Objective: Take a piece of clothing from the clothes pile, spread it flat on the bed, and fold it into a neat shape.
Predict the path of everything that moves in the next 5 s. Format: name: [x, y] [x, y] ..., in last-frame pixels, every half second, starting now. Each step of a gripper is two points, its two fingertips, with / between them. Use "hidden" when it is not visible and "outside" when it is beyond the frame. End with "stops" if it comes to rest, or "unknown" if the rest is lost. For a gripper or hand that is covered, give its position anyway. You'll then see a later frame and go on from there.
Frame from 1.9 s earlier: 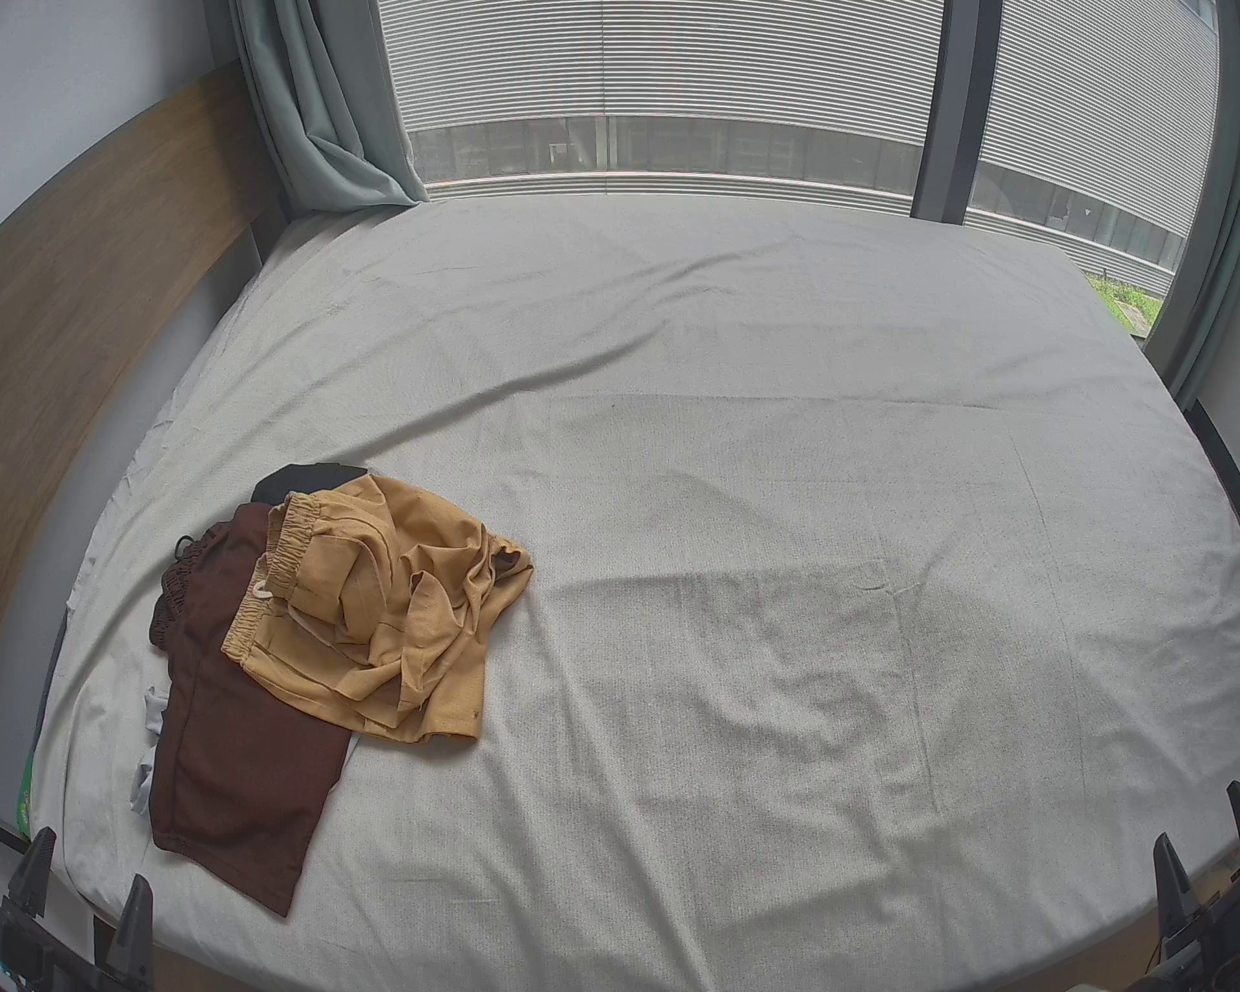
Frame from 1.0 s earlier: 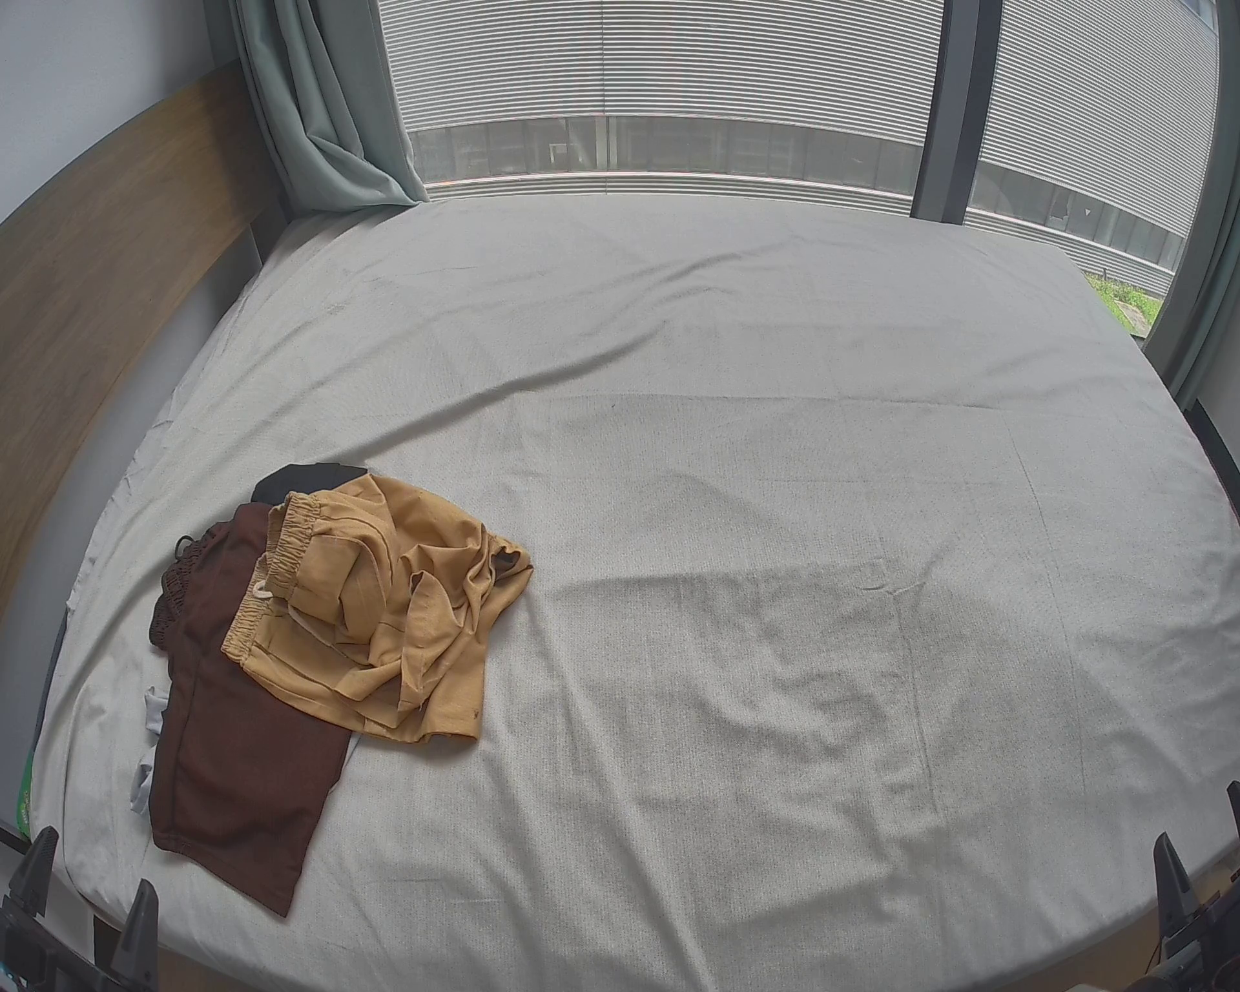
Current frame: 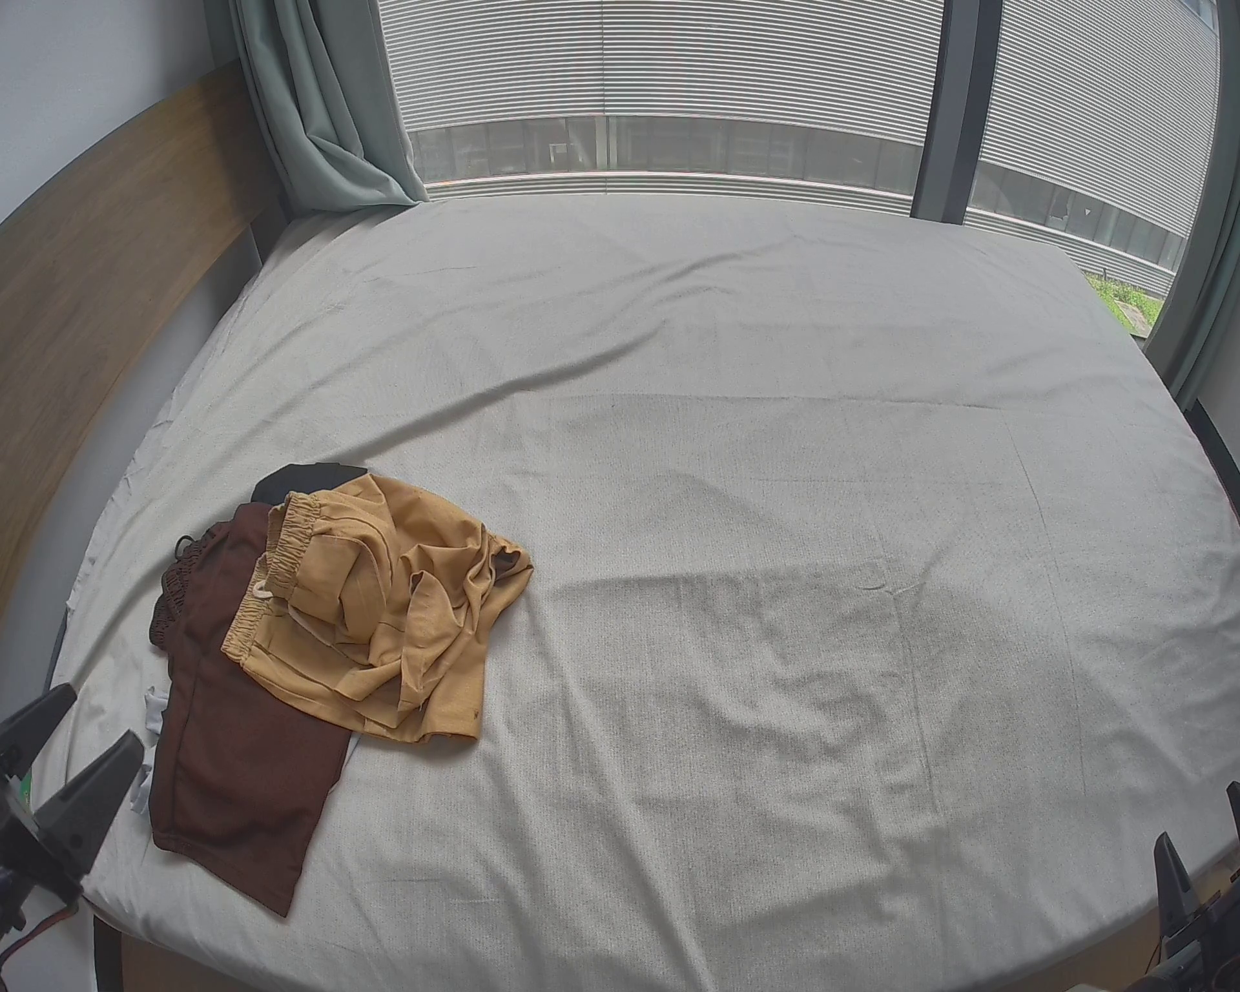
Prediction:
robot's left gripper: [73, 692]/[135, 741] [168, 598]/[242, 609] [220, 577]/[291, 577] [250, 548]/[321, 545] [268, 508]/[333, 501] [281, 510]/[340, 503] [308, 525]/[362, 518] [322, 537]/[376, 531] [347, 527]/[350, 526] [360, 517]/[363, 515] [367, 502]/[370, 500]

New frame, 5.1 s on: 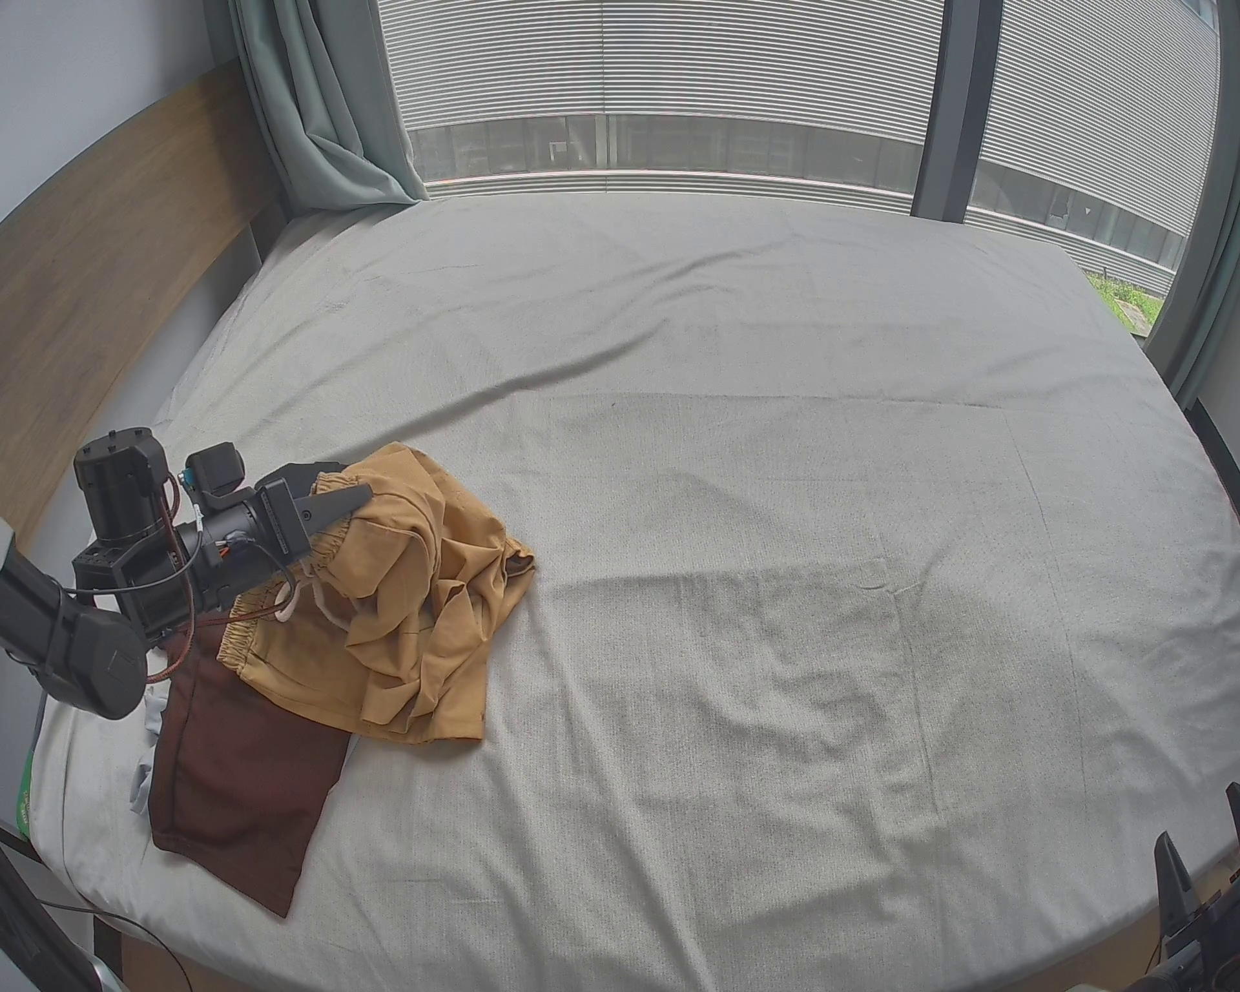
tan drawstring shorts: [386, 597] [386, 595] [393, 590] [412, 587] [461, 591] [543, 610] [606, 636] [680, 649] [754, 662] [772, 658] [775, 651]
robot's left gripper: [368, 497]/[370, 495] [372, 482]/[375, 480] [404, 452]/[407, 448] [461, 436]/[464, 432] [520, 428]/[523, 422] [618, 445]/[622, 440] [715, 487]/[720, 482] [816, 524]/[821, 520] [905, 497]/[910, 492] [1048, 386]/[1053, 379] [1027, 266]/[1031, 256]

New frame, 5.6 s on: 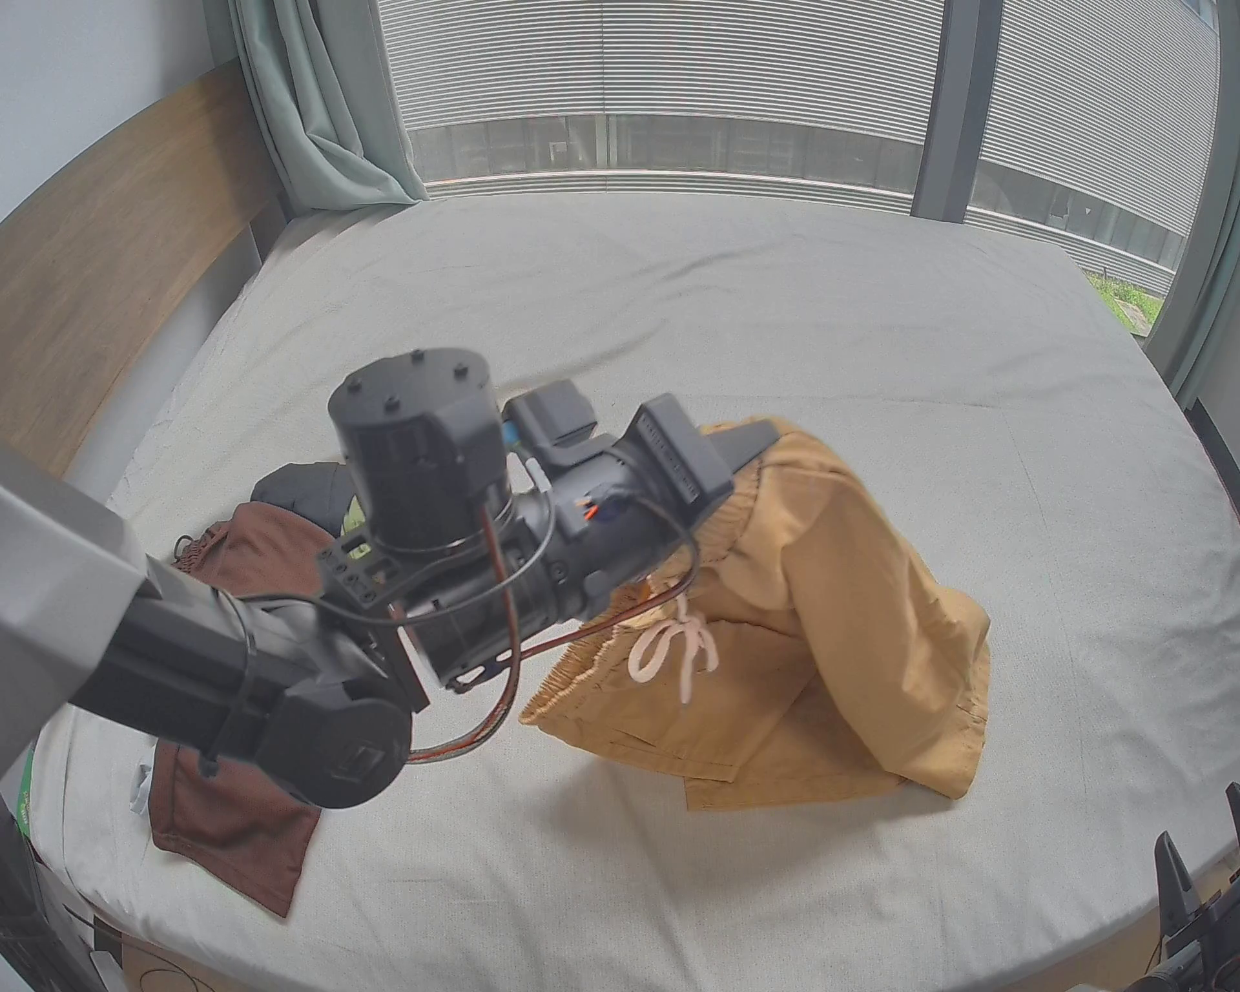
tan drawstring shorts: [779, 641] [757, 651] [736, 661] [719, 670] [723, 678] stops
robot's left gripper: [763, 441]/[768, 435] [614, 479]/[617, 475] [519, 494]/[522, 491] [511, 544]/[514, 541] [517, 576]/[520, 574] [515, 578]/[519, 576] [507, 575]/[511, 573] [496, 562]/[500, 560] [492, 568]/[495, 566] stops
robot's right gripper: [1165, 833]/[1231, 786] [1165, 833]/[1231, 786] [1164, 833]/[1230, 786] [1164, 834]/[1230, 785] [1164, 834]/[1230, 786] [1233, 770]/outside [1173, 706]/[1215, 671] [1077, 679]/[1126, 624] [1022, 673]/[1073, 634] [963, 717]/[1013, 697] [938, 735]/[988, 722]

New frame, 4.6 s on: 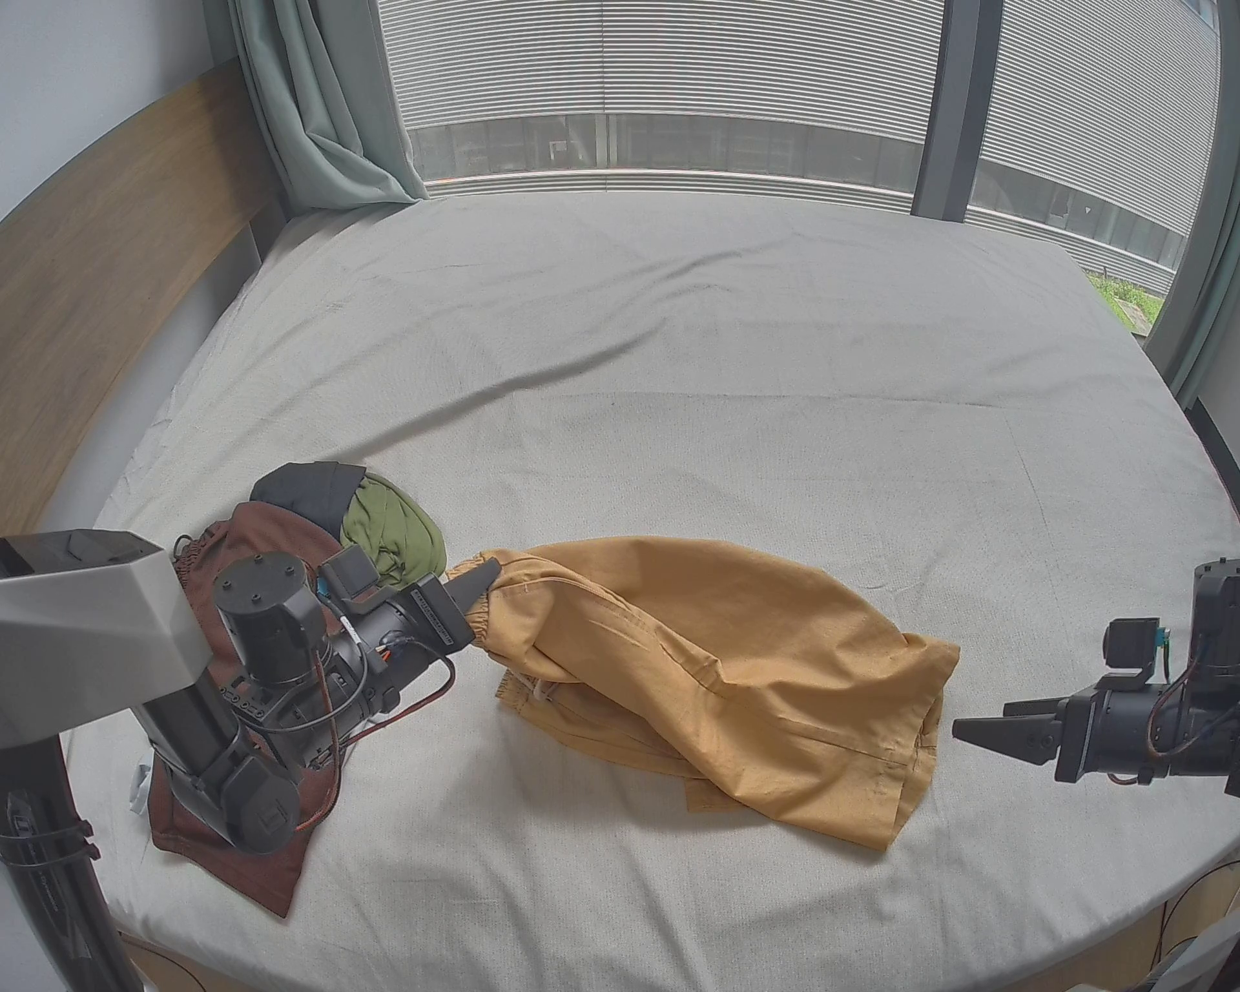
robot's right gripper: [956, 723]/[1006, 705] [935, 726]/[984, 714] [908, 741]/[958, 738] [885, 756]/[934, 758] [862, 733]/[907, 741] [845, 762]/[880, 768] [872, 746]/[875, 746] [842, 746]/[890, 746] [833, 744]/[881, 740] [855, 754]/[857, 754] [881, 711]/[883, 711]

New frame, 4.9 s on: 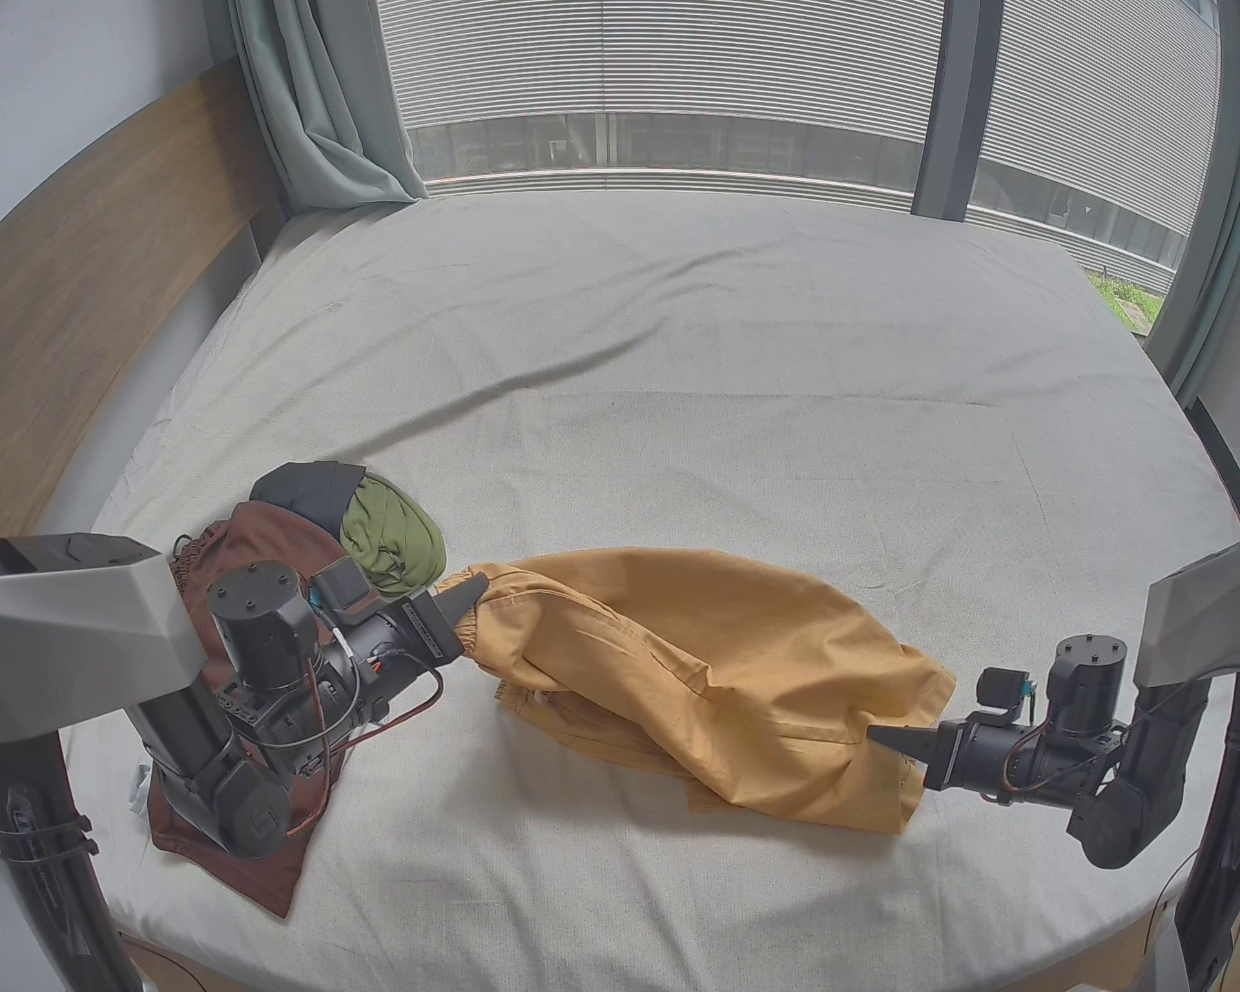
tan drawstring shorts: [709, 680] [684, 659] [672, 661] [670, 663] [670, 674] [669, 676] [668, 676] [666, 666] [663, 653] [643, 634] [635, 622]
robot's left gripper: [480, 585]/[484, 583] [431, 558]/[435, 556] [407, 583]/[410, 582] [428, 570]/[432, 568] [444, 592]/[447, 590] [444, 592]/[448, 590] [444, 592]/[448, 590] [448, 583]/[451, 582] [437, 531]/[441, 529] [397, 483]/[399, 482] [368, 470]/[371, 468]
robot's right gripper: [870, 728]/[872, 728] [935, 639]/[937, 639] [957, 586]/[958, 586] [912, 648]/[913, 649] [877, 690]/[890, 691] [837, 699]/[869, 699] [829, 698]/[860, 698] [846, 698]/[848, 697] [861, 645]/[862, 644] [894, 574]/[895, 574] [909, 542]/[910, 542]

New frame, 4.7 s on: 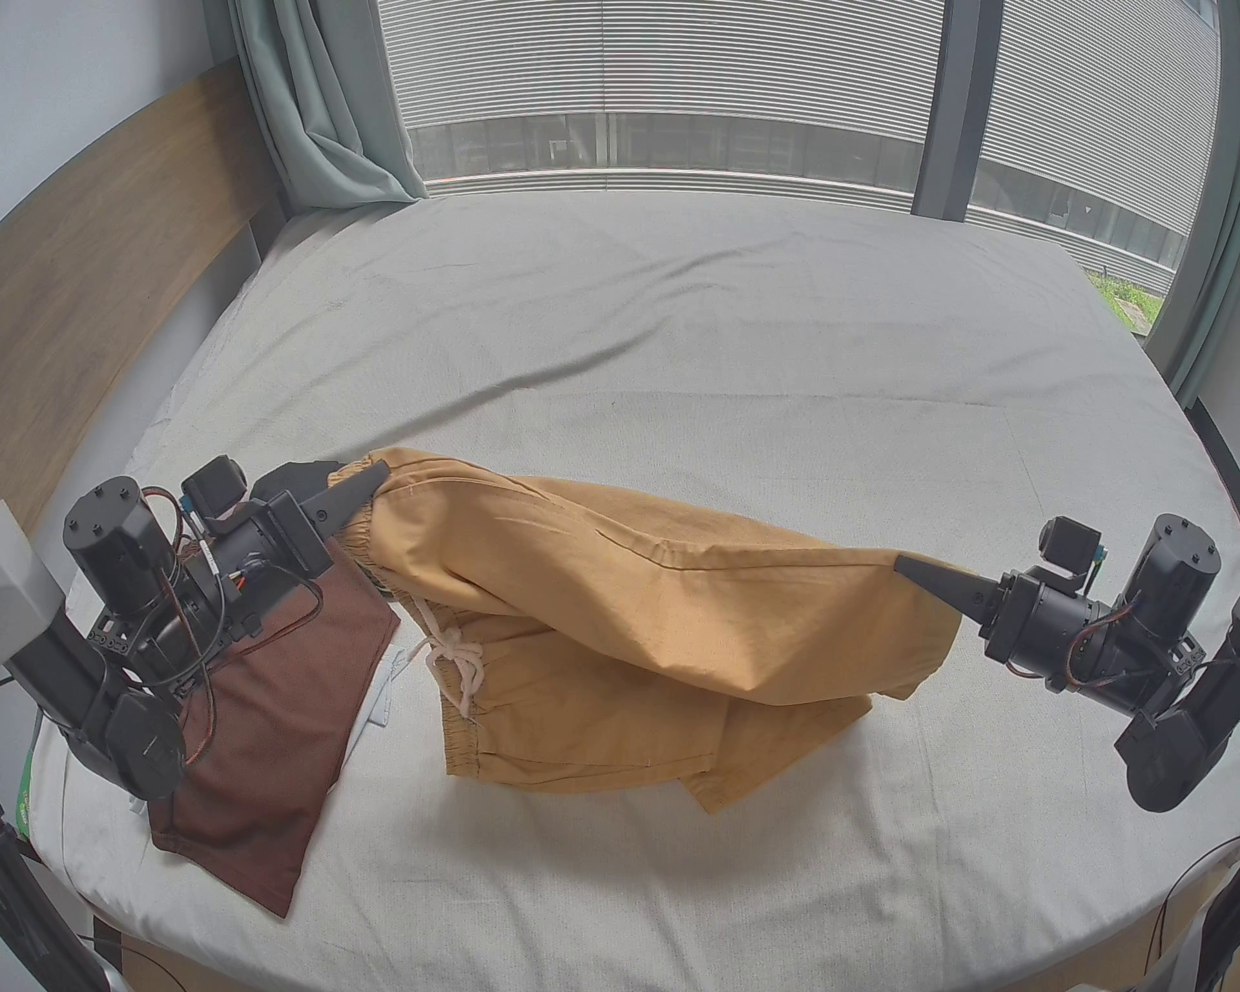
tan drawstring shorts: [635, 626] [634, 619] [637, 612] [639, 606] [642, 601] [645, 596] [647, 593] [646, 593] stops
robot's left gripper: [382, 473]/[384, 472] [364, 468]/[367, 467] [373, 474]/[376, 472] [372, 473]/[375, 472] [372, 477]/[374, 476] [366, 473]/[369, 472] [360, 469]/[363, 468] [360, 469]/[362, 468] [358, 468]/[360, 467] [358, 449]/[361, 448] [370, 455]/[373, 453]
robot's right gripper: [900, 560]/[901, 560] [913, 532]/[914, 532] [936, 500]/[937, 500] [950, 481]/[950, 482] [960, 467]/[960, 468] [971, 460]/[971, 461] [974, 460]/[974, 461] [972, 462]/[973, 463] [971, 463]/[971, 464] [952, 446]/[952, 447] [931, 431]/[932, 432]

